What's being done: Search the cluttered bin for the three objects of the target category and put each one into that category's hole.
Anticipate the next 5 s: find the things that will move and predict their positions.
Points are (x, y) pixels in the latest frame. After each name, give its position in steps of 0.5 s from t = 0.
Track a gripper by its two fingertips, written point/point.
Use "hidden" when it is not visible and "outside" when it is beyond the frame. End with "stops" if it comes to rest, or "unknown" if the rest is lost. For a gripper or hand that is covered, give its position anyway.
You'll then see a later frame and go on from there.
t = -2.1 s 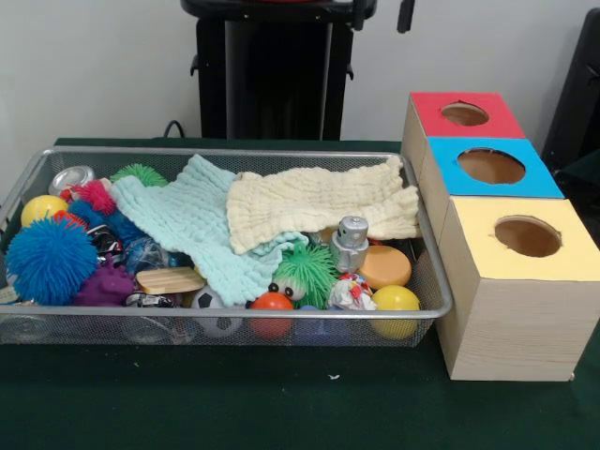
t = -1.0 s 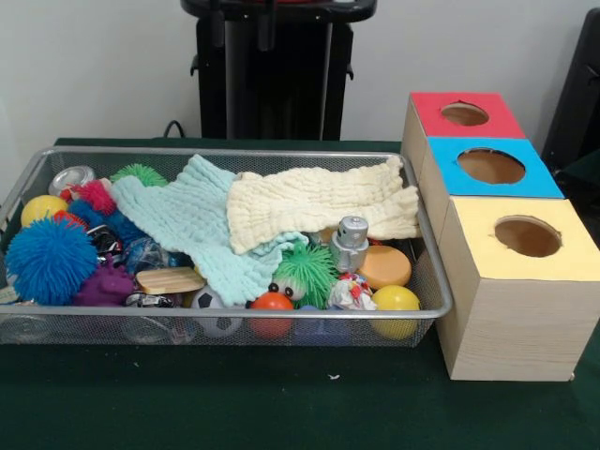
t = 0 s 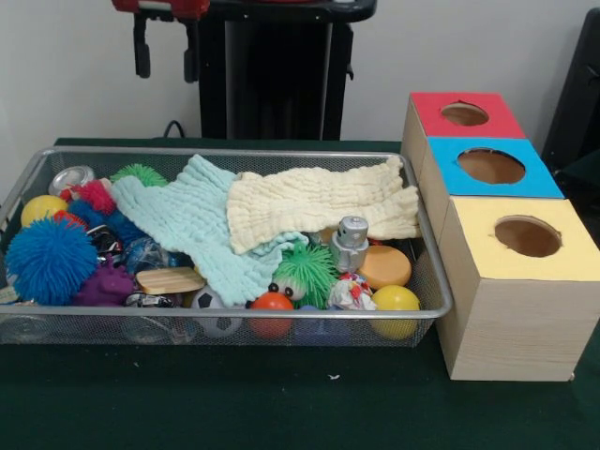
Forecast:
gripper: (179, 78)/(144, 75) (188, 102)/(154, 100) (151, 114)/(117, 112) (113, 136)/(79, 134) (109, 160)/(75, 159) (113, 175)/(79, 174) (120, 185)/(86, 185) (121, 194)/(88, 195) (111, 197)/(78, 198) (108, 198)/(74, 199) (102, 199)/(68, 199)

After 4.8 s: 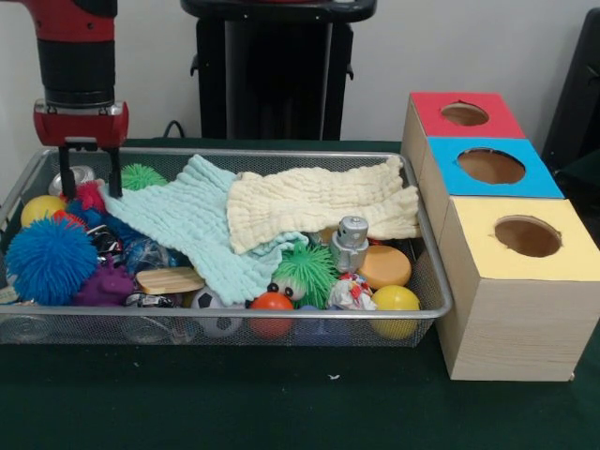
multicolored spiky caterpillar toy: (80, 211) (77, 212) (76, 212) (78, 211) (86, 211) (92, 211) (92, 209) (100, 205) (126, 201) (165, 196) (204, 187)
light blue cloth: (202, 225) (200, 225) (199, 225) (201, 225) (206, 225) (209, 225) (209, 224) (212, 223) (221, 225) (230, 228) (237, 229)
gripper: (107, 198)/(73, 199) (95, 199)/(61, 199) (92, 199)/(57, 199) (97, 201)/(62, 201) (117, 209)/(85, 211) (112, 216)/(109, 216) (109, 215)/(109, 215) (118, 205)/(118, 205) (150, 194)/(149, 194) (183, 182)/(182, 182) (222, 167)/(221, 167)

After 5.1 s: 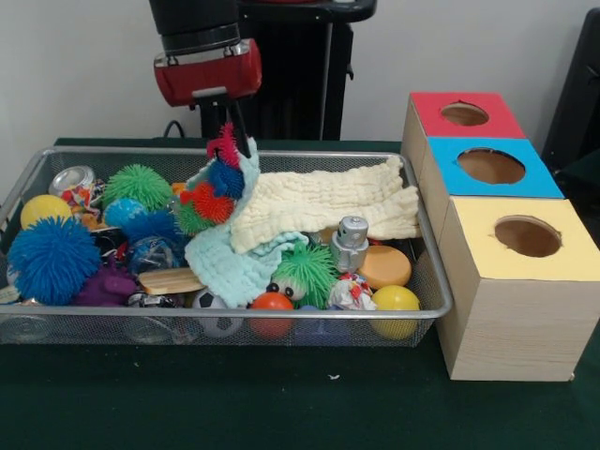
multicolored spiky caterpillar toy: (212, 184) (246, 167) (273, 156) (272, 211) stops
light blue cloth: (238, 229) (249, 225) (262, 217) (265, 225) stops
gripper: (228, 164)/(227, 164) (264, 141)/(263, 142) (292, 133)/(286, 134) (306, 131)/(270, 134) (262, 133)/(226, 134) (200, 142)/(163, 141) (157, 154)/(120, 151) (153, 159)/(116, 157) (156, 159)/(119, 157) (216, 161)/(179, 160) (305, 158)/(270, 158)

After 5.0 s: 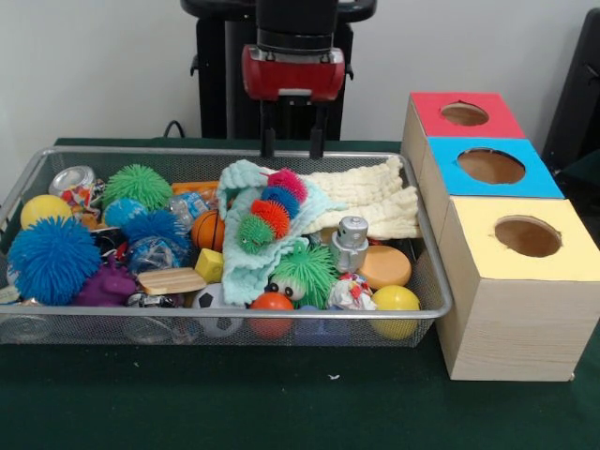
gripper: (305, 158)/(270, 158) (316, 167)/(284, 166) (300, 172)/(271, 169) (277, 169)/(247, 163) (264, 165)/(232, 158) (262, 171)/(230, 162) (293, 174)/(261, 166) (305, 175)/(273, 167) (306, 176)/(273, 168) (324, 171)/(291, 163) (345, 155)/(312, 148)

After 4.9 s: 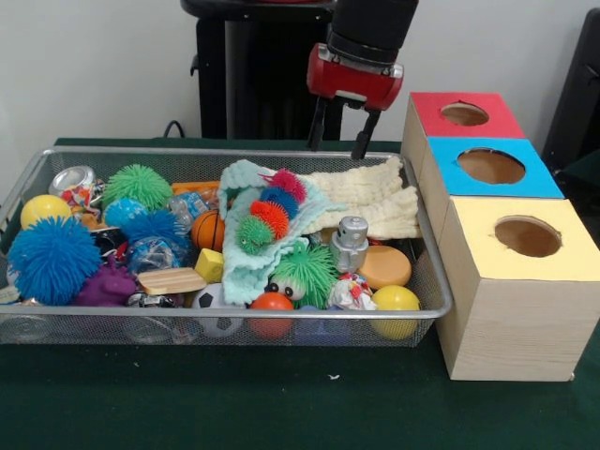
multicolored spiky caterpillar toy: (271, 211) (271, 211) (269, 212) (272, 213) (281, 217) (301, 215) (315, 210) (314, 207) (299, 209) (277, 211) (257, 207)
light blue cloth: (265, 225) (265, 225) (265, 225) (265, 226) (265, 227) (264, 227) (262, 226) (253, 225) (239, 223) (223, 219) (209, 216)
cream cloth: (332, 202) (332, 202) (332, 202) (332, 202) (336, 202) (341, 201) (343, 200) (337, 199) (322, 198) (305, 198) (290, 196)
silver toy robot: (350, 247) (350, 247) (350, 247) (350, 247) (350, 247) (350, 247) (349, 247) (347, 246) (341, 244) stops
green spiky toy with eyes: (304, 276) (304, 276) (304, 276) (304, 276) (304, 276) (304, 276) (303, 276) (301, 275) (293, 274) (277, 271) (270, 263)
small orange basketball: (213, 232) (213, 232) (213, 232) (213, 232) (213, 232) (213, 232) (213, 232) (211, 232) (207, 232) (195, 232) (188, 230)
yellow cheese block: (212, 266) (212, 266) (212, 266) (212, 266) (212, 266) (212, 266) (212, 266) (211, 266) (209, 266) (199, 268) (194, 267)
gripper: (344, 157)/(311, 150) (312, 168)/(279, 160) (286, 189)/(254, 180) (294, 197)/(261, 189) (316, 208)/(283, 203) (334, 213)/(301, 210) (358, 215)/(327, 212) (340, 223)/(310, 216) (315, 228)/(287, 220) (288, 229)/(261, 223) (253, 221)/(253, 221)

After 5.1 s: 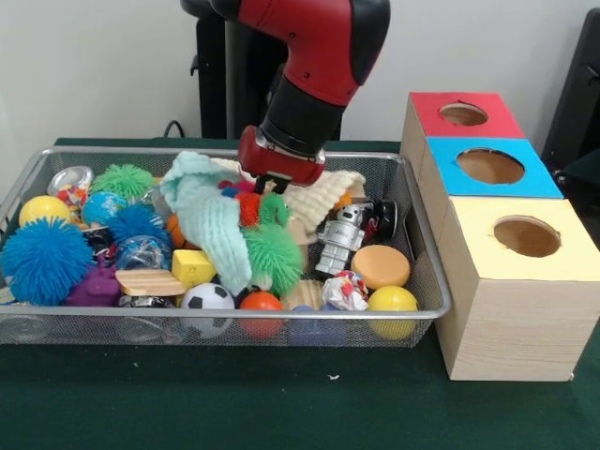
multicolored spiky caterpillar toy: (253, 205) (212, 197) (181, 205) (160, 213) (150, 220) (153, 231) (182, 224) (232, 215) (284, 208) (359, 202) (382, 200)
light blue cloth: (206, 216) (185, 226) (177, 230) (176, 232) (177, 233) (183, 237) (190, 234) (208, 230) (238, 232) (284, 242) (302, 246)
cream cloth: (287, 195) (252, 191) (230, 190) (214, 189) (206, 195) (212, 202) (236, 206) (284, 209) (332, 215) (398, 210) (416, 208)
green spiky toy with eyes: (269, 261) (274, 271) (275, 272) (275, 272) (276, 272) (277, 273) (277, 274) (279, 274) (280, 275) hidden hidden
gripper: (250, 218)/(250, 218) (206, 200)/(206, 200) (186, 194)/(186, 194) (160, 188)/(160, 188) (146, 190)/(146, 190) (151, 203)/(151, 203) (195, 196)/(195, 196) (241, 187)/(241, 187) (289, 178)/(289, 178) (367, 168)/(367, 168) (392, 164)/(392, 164)

